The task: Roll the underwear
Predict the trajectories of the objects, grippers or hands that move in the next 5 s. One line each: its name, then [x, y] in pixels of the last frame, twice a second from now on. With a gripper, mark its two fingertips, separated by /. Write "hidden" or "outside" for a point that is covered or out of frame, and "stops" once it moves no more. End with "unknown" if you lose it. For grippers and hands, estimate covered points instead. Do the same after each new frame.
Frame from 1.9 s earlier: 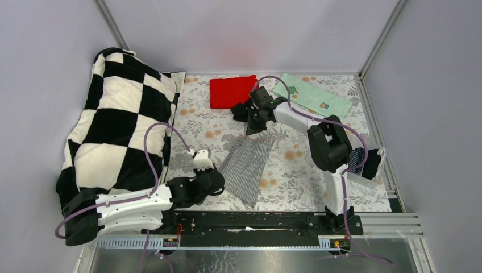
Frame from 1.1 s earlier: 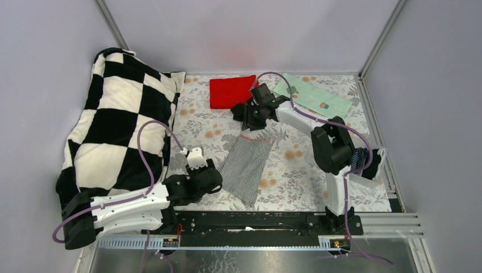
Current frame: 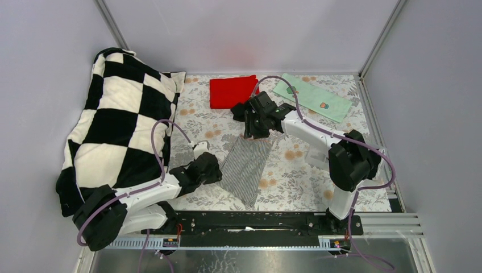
robot's left gripper: [214, 175]/[221, 173] [220, 178]/[220, 178] [233, 188]/[233, 188] [234, 188]/[234, 188] [234, 188]/[234, 188] [234, 188]/[234, 188] [232, 180]/[232, 180] [234, 178]/[234, 178] [219, 181]/[230, 179] [216, 149]/[231, 147] [223, 142]/[232, 142]
robot's right gripper: [245, 137]/[253, 137] [242, 137]/[251, 137] [230, 144]/[238, 144] [231, 147]/[239, 146] [235, 148]/[240, 147] [239, 147]/[239, 147] [232, 140]/[232, 140] [238, 136]/[238, 136] [235, 137]/[235, 137] stops

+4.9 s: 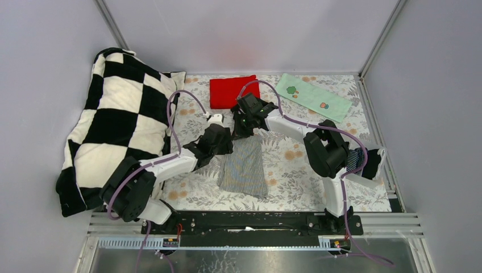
robot's left gripper: [221, 144]/[231, 144] [226, 141]/[235, 141] [231, 142]/[231, 142] [231, 140]/[231, 140] stops
robot's right gripper: [232, 139]/[232, 139] [232, 139]/[232, 139] [232, 139]/[232, 139] [246, 134]/[247, 134] [248, 139]/[248, 139] [243, 143]/[243, 143] [244, 135]/[244, 135] [243, 141]/[243, 141] [240, 134]/[246, 135] [234, 132]/[242, 133] [232, 134]/[239, 136]

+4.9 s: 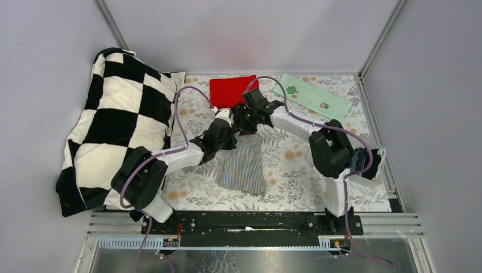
grey striped underwear: [243, 165] [243, 165] [243, 165] [243, 165] [243, 165] [244, 165] [245, 165] [243, 166] [243, 165] [247, 165] [253, 166]
robot's left gripper: [235, 139]/[235, 139] [235, 139]/[235, 139] [230, 140]/[238, 140] [216, 153]/[230, 151] [215, 172]/[229, 171] [222, 181]/[232, 180] [221, 184]/[226, 183] [221, 183]/[221, 183] [223, 176]/[223, 176] [239, 182]/[239, 182] [251, 184]/[251, 184]
robot's right gripper: [231, 133]/[239, 134] [233, 135]/[237, 136] [235, 137]/[235, 137] [235, 138]/[235, 138] [235, 138]/[235, 138] [235, 138]/[235, 138] [235, 138]/[235, 138] [234, 137]/[234, 137] [231, 136]/[231, 136] [238, 133]/[238, 133] [244, 135]/[244, 135]

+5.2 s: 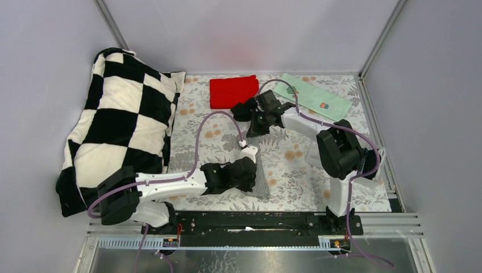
robot's left gripper: [254, 183]/[254, 183] [261, 184]/[261, 184] [265, 184]/[266, 184] [262, 183]/[273, 187] [238, 174]/[252, 175] [232, 179]/[246, 180] [235, 180]/[249, 180] [245, 185]/[256, 185] [251, 190]/[257, 190] [248, 190]/[249, 190] [238, 190]/[239, 190]
robot's right gripper: [248, 136]/[248, 136] [254, 138]/[254, 138] [258, 140]/[258, 140] [259, 140]/[259, 140] [260, 140]/[260, 140] [259, 139]/[266, 139] [264, 128]/[272, 128] [262, 133]/[268, 132] [262, 134]/[268, 133] [256, 136]/[259, 136] [245, 145]/[245, 145]

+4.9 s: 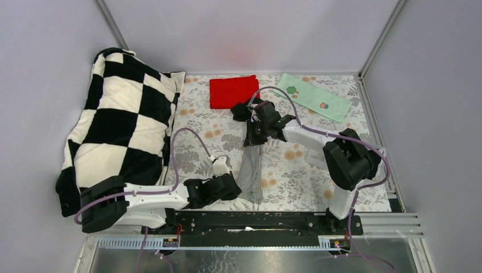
grey striped underwear: [251, 172] [246, 173] [246, 173] [246, 173] [246, 169] [246, 163] [254, 163] [256, 171] [251, 179] [249, 177] [248, 171]
robot's left gripper: [239, 190]/[240, 190] [233, 192]/[233, 192] [229, 193]/[229, 193] [229, 191]/[229, 191] [224, 184]/[224, 184] [214, 170]/[222, 169] [214, 156]/[224, 153] [217, 182]/[226, 180] [224, 187]/[228, 186] [229, 165]/[229, 165] [234, 145]/[234, 145]
robot's right gripper: [245, 145]/[245, 145] [250, 141]/[250, 141] [254, 141]/[254, 141] [248, 135]/[250, 134] [239, 143]/[239, 143] [253, 141]/[253, 141] [274, 152]/[274, 152] [279, 177]/[279, 177] [266, 193]/[267, 193] [261, 189]/[261, 189] [262, 170]/[262, 170]

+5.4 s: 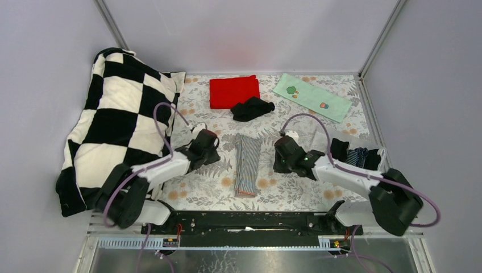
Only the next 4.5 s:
robot's left gripper: [214, 156]/[217, 155] [224, 178]/[234, 176] [234, 193]/[245, 191] [235, 190]/[244, 186] [238, 190]/[243, 188] [241, 189]/[242, 189] [234, 183]/[234, 183] stops
robot's right gripper: [274, 167]/[277, 167] [272, 163]/[284, 163] [274, 163]/[286, 163] [274, 165]/[286, 165] [275, 167]/[287, 166] [269, 166]/[283, 159] [253, 182]/[257, 164] [254, 193]/[249, 177] [246, 193]/[240, 181] [243, 188]/[239, 178]

